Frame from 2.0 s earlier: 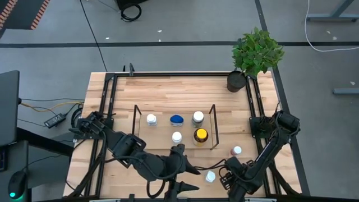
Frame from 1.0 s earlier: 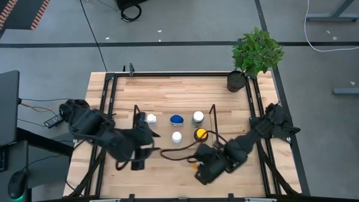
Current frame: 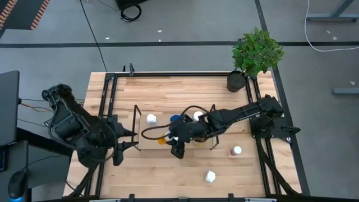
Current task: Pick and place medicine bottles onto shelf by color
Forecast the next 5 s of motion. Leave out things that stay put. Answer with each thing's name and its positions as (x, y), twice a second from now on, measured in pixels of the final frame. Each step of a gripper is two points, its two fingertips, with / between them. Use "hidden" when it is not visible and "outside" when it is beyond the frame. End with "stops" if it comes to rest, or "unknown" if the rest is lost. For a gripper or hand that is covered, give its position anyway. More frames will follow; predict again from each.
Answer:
orange bottle with white cap: (165, 140) (163, 132) (161, 125) (160, 128) (159, 128) (159, 127) (160, 128) (160, 129) hidden hidden hidden
robot's left gripper: (137, 135)/(139, 143) (130, 129)/(130, 136) (139, 124)/(140, 129) (152, 129)/(154, 134) (157, 129)/(159, 134) (155, 129)/(157, 134) (153, 122)/(155, 129) (158, 121)/(163, 133) (157, 118)/(165, 124) (161, 115)/(171, 119) (162, 117)/(172, 122)
robot's right gripper: (167, 143)/(170, 135) (164, 135)/(167, 126) (164, 126)/(166, 118) (163, 132)/(166, 123) (159, 133)/(162, 124) (159, 132)/(162, 124) (161, 136)/(163, 128) (161, 135)/(163, 127) (164, 129)/(167, 121) (165, 127)/(168, 118) (166, 125)/(168, 117)

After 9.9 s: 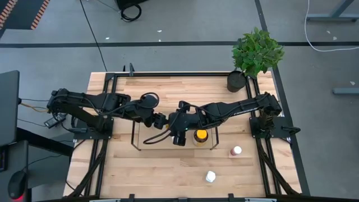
orange bottle with white cap: (165, 125) (162, 129) (157, 133) hidden hidden hidden hidden hidden hidden (161, 140) (161, 140)
robot's left gripper: (163, 121)/(169, 123) (161, 123)/(166, 126) (150, 129)/(156, 133) (154, 131)/(158, 137) (161, 137)/(164, 144) (164, 136)/(167, 142) (164, 136)/(166, 143) (164, 135)/(166, 144) (162, 132)/(164, 141) (156, 121)/(158, 130) (148, 112)/(149, 121)
robot's right gripper: (168, 127)/(170, 117) (173, 126)/(175, 116) (175, 123)/(178, 114) (185, 106)/(190, 97) (193, 98)/(198, 88) (195, 98)/(200, 89) stops

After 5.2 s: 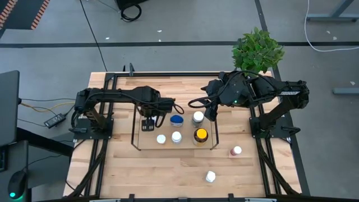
white square bottle: (151, 120) (152, 120) (153, 120) (154, 120) (155, 120) hidden hidden hidden hidden (159, 121) hidden
robot's left gripper: (149, 112)/(149, 122) (150, 110)/(148, 123) (152, 111)/(151, 124) (152, 114)/(151, 124) (154, 116)/(153, 122) (159, 116)/(159, 123) (161, 117)/(161, 124) (161, 114)/(161, 123) (161, 113)/(161, 123) (169, 111)/(171, 121) (190, 134)/(192, 145)
robot's right gripper: (197, 100)/(201, 90) (197, 96)/(202, 86) (197, 94)/(203, 85) (197, 94)/(203, 85) (197, 94)/(203, 85) (197, 94)/(203, 85) (197, 94)/(203, 85) (197, 94)/(203, 85) (197, 94)/(203, 85) (202, 116)/(206, 107) (215, 144)/(218, 134)

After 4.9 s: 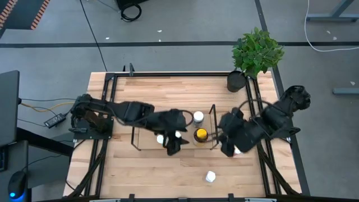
pink bottle with white cap: (236, 151) (236, 151) (236, 151) (236, 151) (236, 151) (236, 151) (236, 151) (236, 151) (236, 153) (233, 159) (218, 166)
robot's left gripper: (187, 131)/(189, 142) (192, 148)/(192, 160) (188, 157)/(187, 169) (188, 150)/(188, 161) (191, 139)/(193, 149) (192, 139)/(194, 148) (192, 139)/(194, 148) (192, 139)/(194, 148) (192, 139)/(194, 148) (191, 138)/(193, 148) (185, 140)/(187, 150)
robot's right gripper: (213, 138)/(216, 128) (232, 164)/(236, 155) (239, 159)/(246, 154) (243, 153)/(246, 144) (241, 153)/(241, 143) (237, 155)/(237, 142) (236, 154)/(237, 143) (236, 154)/(237, 143) (235, 156)/(236, 148) (234, 162)/(234, 155) (222, 169)/(221, 161)

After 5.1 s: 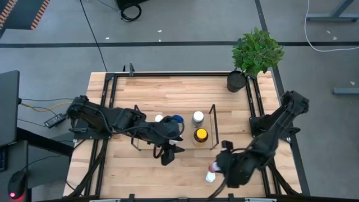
pink bottle with white cap: (214, 167) hidden hidden hidden hidden (188, 167) (188, 167) hidden hidden hidden hidden
robot's left gripper: (183, 140)/(185, 150) (175, 137)/(176, 146) (175, 138)/(176, 146) (175, 138)/(176, 146) (172, 139)/(173, 147) (171, 149)/(171, 159) (189, 154)/(188, 169) (190, 161)/(189, 177) (190, 161)/(189, 175) (190, 161)/(190, 174) (190, 163)/(190, 171)
robot's right gripper: (216, 171)/(215, 162) (194, 172)/(195, 164) (190, 173)/(191, 166) (187, 170)/(189, 162) (190, 173)/(193, 162) (206, 174)/(209, 162) (220, 158)/(225, 147) (220, 158)/(225, 147) stops

